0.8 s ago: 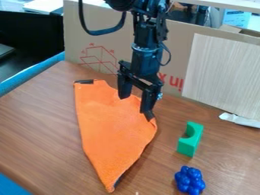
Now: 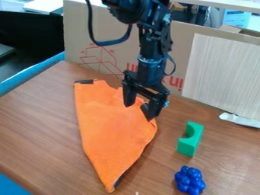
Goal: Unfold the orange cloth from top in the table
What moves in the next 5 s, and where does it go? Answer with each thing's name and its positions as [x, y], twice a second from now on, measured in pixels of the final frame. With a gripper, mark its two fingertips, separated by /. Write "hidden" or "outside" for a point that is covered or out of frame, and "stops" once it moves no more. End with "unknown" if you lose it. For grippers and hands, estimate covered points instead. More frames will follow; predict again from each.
black robot gripper: [128, 106]/[149, 120] [133, 104]/[155, 116] [138, 102]/[161, 113] [138, 104]/[161, 114] [139, 111]/[154, 117] [143, 110]/[148, 113] [142, 101]/[147, 104] [141, 96]/[147, 98] [138, 99]/[152, 104] [134, 103]/[157, 111] [137, 107]/[155, 113]

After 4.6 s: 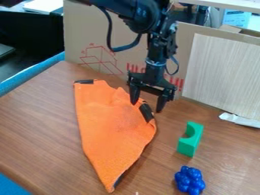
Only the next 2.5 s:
orange cloth: [113, 128] [113, 128] [113, 128] [112, 129] [109, 129] [106, 129]
black robot gripper: [133, 104]/[158, 112] [137, 107]/[155, 113] [142, 111]/[152, 114] [138, 114]/[142, 115] [104, 113]/[108, 114] [69, 113]/[74, 113]

